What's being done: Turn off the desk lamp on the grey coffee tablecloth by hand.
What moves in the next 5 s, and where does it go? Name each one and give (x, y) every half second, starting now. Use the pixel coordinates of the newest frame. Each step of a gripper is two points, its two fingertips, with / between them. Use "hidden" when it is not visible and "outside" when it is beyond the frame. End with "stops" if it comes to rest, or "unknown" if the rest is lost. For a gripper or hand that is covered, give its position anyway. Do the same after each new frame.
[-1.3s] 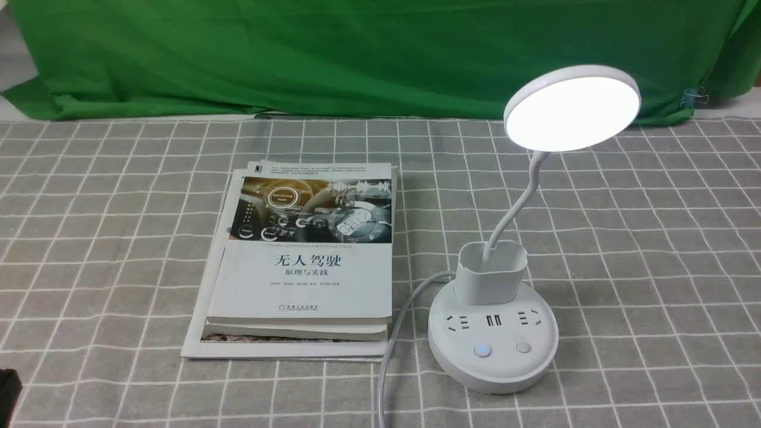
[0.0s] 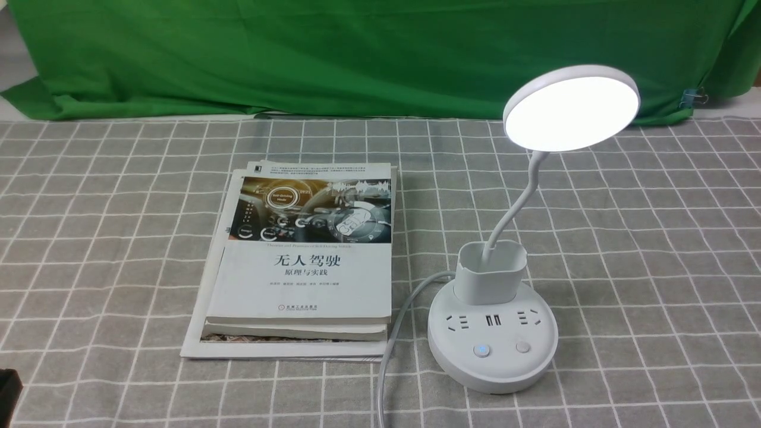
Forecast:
right black gripper: outside outside (571, 313)/(574, 332) (501, 321)/(509, 340) (491, 321)/(499, 342) (485, 316)/(492, 336) (491, 308)/(498, 327) (479, 310)/(486, 329) (487, 308)/(494, 328) (484, 314)/(491, 334) (566, 312)/(570, 349)

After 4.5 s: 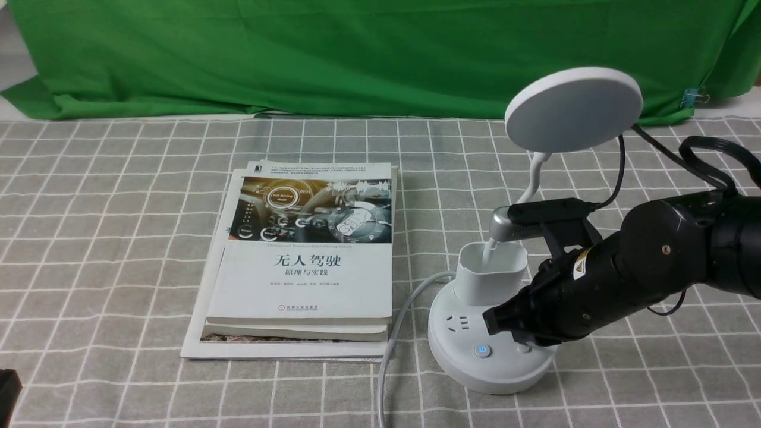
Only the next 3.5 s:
right black gripper: (484, 314)/(491, 334) (566, 312)/(570, 349) (647, 311)/(650, 363) (729, 309)/(729, 378) (737, 306)/(734, 374) outside outside outside

